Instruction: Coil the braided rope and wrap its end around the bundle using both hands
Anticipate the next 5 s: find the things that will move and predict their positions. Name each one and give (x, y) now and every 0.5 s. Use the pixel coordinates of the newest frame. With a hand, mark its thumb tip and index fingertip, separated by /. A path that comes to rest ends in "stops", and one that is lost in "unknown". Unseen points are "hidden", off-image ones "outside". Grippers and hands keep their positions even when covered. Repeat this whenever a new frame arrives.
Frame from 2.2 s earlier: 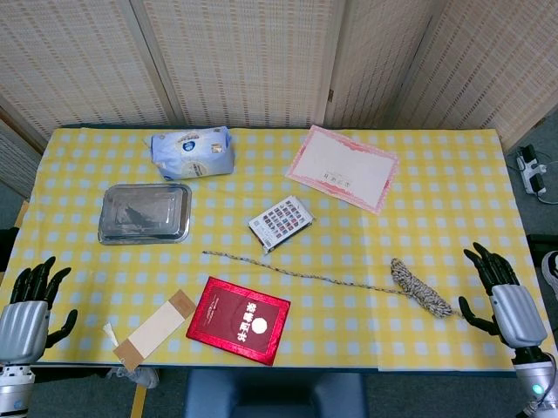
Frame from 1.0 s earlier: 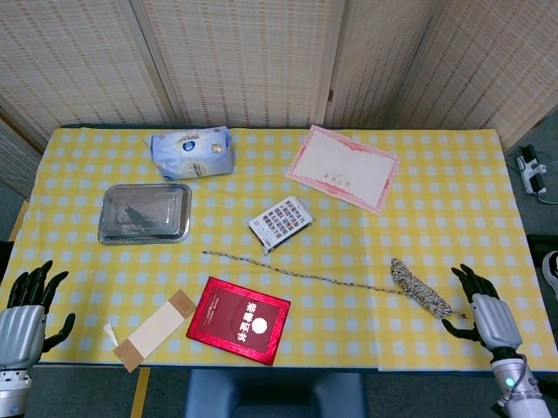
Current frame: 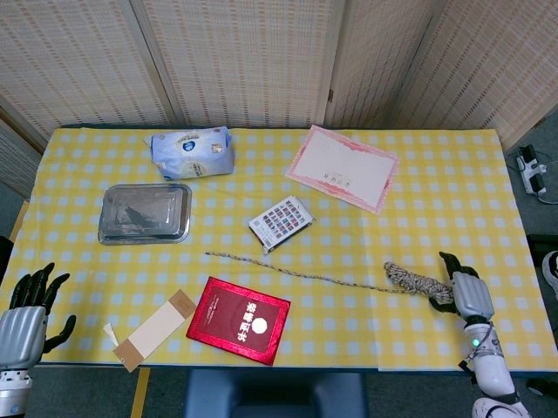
braided rope bundle: (399, 280) (398, 280) (396, 276) (386, 270) (371, 262) (362, 256) stops
left robot hand: (73, 316)/(69, 274) (74, 316)/(70, 274) (76, 315)/(72, 274) (96, 303)/(97, 269) (148, 283)/(156, 262) (198, 267)/(206, 253) (219, 256)/(225, 245) (220, 256)/(225, 248) stops
right robot hand: (431, 299)/(439, 253) (425, 293)/(426, 259) (421, 290)/(423, 270) (410, 282)/(411, 264) (395, 270)/(395, 252) (385, 263)/(385, 245) stops

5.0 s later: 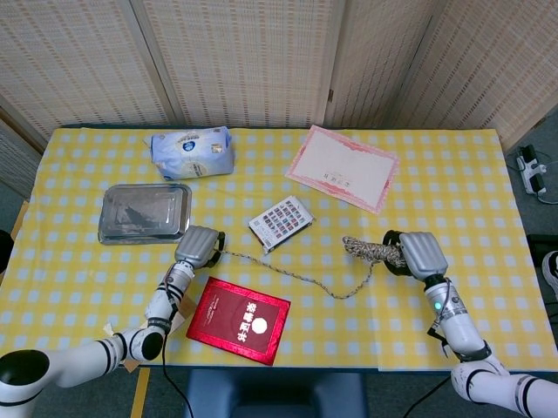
braided rope bundle: (363, 254) (333, 250) (292, 265) (265, 269) (248, 264) (251, 249) (258, 214) (274, 197) (287, 198) (284, 224) (267, 248)
left robot hand: (218, 253)/(221, 249) (208, 246)/(209, 241) (211, 231)/(213, 226) (230, 221)/(232, 215) (246, 224)/(249, 219) (253, 236)/(255, 228) (251, 265)/(254, 259) (224, 270)/(227, 265) (197, 260)/(199, 254) (192, 246)/(194, 242) (208, 230)/(210, 226)
right robot hand: (385, 260)/(385, 243) (350, 257)/(350, 239) (306, 271)/(303, 254) (277, 276)/(274, 259) (257, 273)/(255, 255) (255, 259)/(255, 235) (267, 228)/(267, 203) (280, 210)/(286, 185) (293, 215)/(298, 187) (294, 240)/(295, 211) (279, 262)/(278, 236)

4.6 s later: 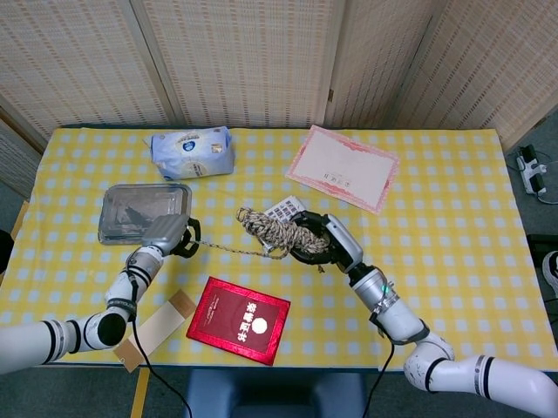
braided rope bundle: (279, 233) (264, 251) (248, 264) (244, 256) (256, 225) (260, 210) (241, 220) (225, 247) (224, 264) (223, 269) (223, 256)
left robot hand: (196, 244)/(198, 239) (211, 227)/(213, 222) (229, 221)/(231, 216) (248, 237)/(251, 232) (255, 259)/(258, 253) (237, 257)/(239, 251) (216, 247)/(217, 241) (194, 230)/(195, 224) (183, 215)/(185, 210) (188, 211)/(189, 206) (198, 220)/(200, 215)
right robot hand: (290, 249)/(291, 220) (276, 265)/(275, 239) (260, 275)/(258, 253) (253, 269)/(252, 245) (260, 239)/(265, 215) (264, 227)/(270, 203) (249, 238)/(251, 211) (238, 263)/(235, 235) (238, 277)/(234, 253) (236, 281)/(233, 258) (234, 267)/(233, 246)

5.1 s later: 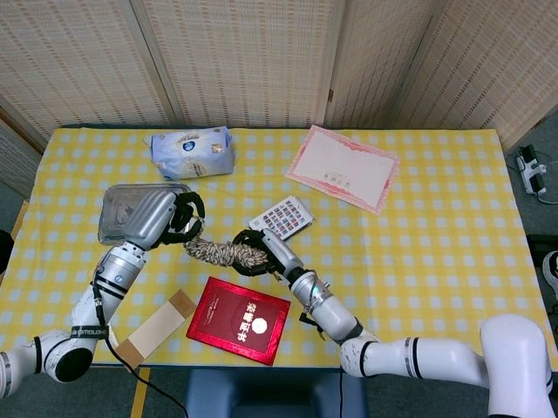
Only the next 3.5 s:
braided rope bundle: (223, 253) (220, 253) (228, 226) (230, 220) (234, 218) (253, 225) (273, 231) (286, 233)
left robot hand: (200, 222)/(202, 217) (219, 235)/(222, 230) (219, 250)/(221, 245) (205, 248)/(207, 243) (194, 255)/(197, 201) (147, 245)/(142, 191) (103, 251)/(92, 198) (78, 268)/(65, 217)
right robot hand: (234, 264)/(234, 243) (224, 265)/(225, 244) (233, 239)/(238, 219) (235, 233)/(241, 212) (239, 231)/(244, 210) (260, 237)/(263, 215) (281, 243)/(282, 220) (295, 245)/(296, 222)

